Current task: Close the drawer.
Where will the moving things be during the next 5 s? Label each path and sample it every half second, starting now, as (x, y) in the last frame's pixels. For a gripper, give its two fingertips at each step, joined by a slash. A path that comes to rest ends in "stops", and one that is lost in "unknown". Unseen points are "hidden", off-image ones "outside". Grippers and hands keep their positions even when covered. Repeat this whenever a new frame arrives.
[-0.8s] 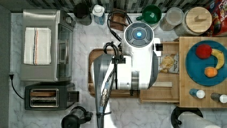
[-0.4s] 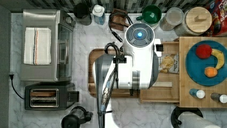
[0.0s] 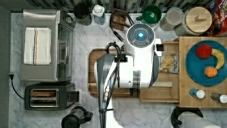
wooden drawer with black handle: (160, 71) (160, 71) (160, 71) (160, 71) (160, 71) (160, 71) (160, 71) (161, 71) (166, 71) (175, 72) (183, 72)
bag of potato chips: (164, 63) (164, 63) (164, 63) (164, 63) (164, 63) (164, 63) (164, 63) (164, 63) (169, 63) (179, 64) hidden
pale rectangular stick: (162, 84) (162, 84) (162, 84) (162, 84) (162, 84) (162, 84) (162, 84) (163, 84) (168, 84) (177, 84) hidden
gripper: (136, 59)/(132, 56) (138, 67)/(125, 60) (137, 71)/(122, 68) (125, 71)/(117, 70) (118, 60)/(115, 60) (121, 67)/(118, 67) (124, 66)/(121, 66) (130, 71)/(127, 71) (134, 69)/(132, 70) (146, 70)/(143, 71) (160, 71)/(157, 72)

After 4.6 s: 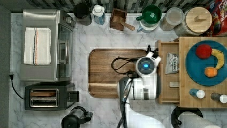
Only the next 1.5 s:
wooden drawer with black handle: (178, 72) (184, 72) (190, 72) (196, 72)
gripper: (148, 71)/(145, 71) (163, 72)/(160, 72) (169, 71)/(166, 72) (169, 71)/(166, 71)

